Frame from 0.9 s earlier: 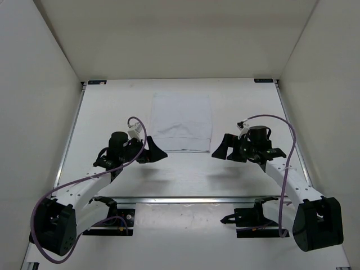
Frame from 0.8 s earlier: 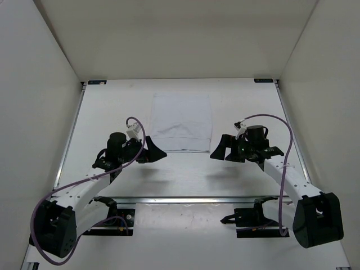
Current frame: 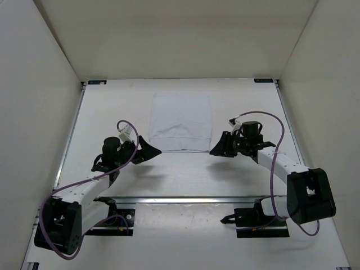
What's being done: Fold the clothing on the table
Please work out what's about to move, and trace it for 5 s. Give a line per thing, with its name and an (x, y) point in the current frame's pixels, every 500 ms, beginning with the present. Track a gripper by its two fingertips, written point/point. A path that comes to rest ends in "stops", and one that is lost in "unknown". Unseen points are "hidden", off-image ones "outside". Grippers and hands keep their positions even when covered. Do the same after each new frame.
white cloth garment: (181, 123) (181, 123) (181, 123) (183, 124) (185, 127) (189, 132) (192, 137) (193, 140) (193, 141) (189, 141) (187, 146)
left gripper: (161, 152)/(160, 151) (158, 151)/(158, 149) (147, 156)/(154, 152) (151, 152)/(154, 150) (155, 144)/(156, 142) (158, 132)/(160, 129) (160, 120)/(163, 117) (164, 133)/(166, 130) (168, 149)/(169, 147) (171, 161)/(172, 159) (171, 161)/(172, 159)
right gripper: (209, 153)/(214, 155) (209, 151)/(217, 154) (206, 149)/(216, 152) (208, 146)/(213, 148) (212, 140)/(215, 143) (217, 132)/(222, 136) (223, 123)/(230, 130) (223, 128)/(229, 133) (223, 134)/(227, 136) (212, 133)/(213, 134) (189, 150)/(191, 151)

